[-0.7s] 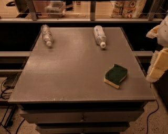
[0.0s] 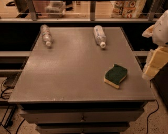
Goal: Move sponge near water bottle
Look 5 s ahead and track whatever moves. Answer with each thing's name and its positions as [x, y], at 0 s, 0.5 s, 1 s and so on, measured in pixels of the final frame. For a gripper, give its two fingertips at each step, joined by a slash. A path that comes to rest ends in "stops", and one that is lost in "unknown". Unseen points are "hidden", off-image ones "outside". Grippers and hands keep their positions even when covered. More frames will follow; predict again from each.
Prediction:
green and yellow sponge: [116, 76] [116, 76] [116, 76] [116, 76] [116, 76] [116, 75] [114, 70] [109, 59] [105, 49] [99, 46] [85, 46]
robot gripper: [146, 78]/[143, 35] [135, 80]/[137, 42] [124, 82]/[132, 49] [116, 88]/[126, 56] [114, 89]/[124, 62] [114, 88]/[120, 69] [113, 81]/[114, 68] [110, 70]/[111, 57] [107, 62]/[107, 48] [100, 59]/[100, 45] [86, 57]/[87, 45]

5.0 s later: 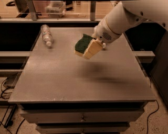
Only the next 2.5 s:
green and yellow sponge: [85, 46] [75, 44] [66, 43] [63, 44] [61, 45] [59, 46]
robot gripper: [86, 57]/[87, 45] [75, 55]/[77, 44] [65, 53]/[67, 43] [60, 50]/[65, 39] [56, 48]/[63, 36] [53, 46]/[62, 33]

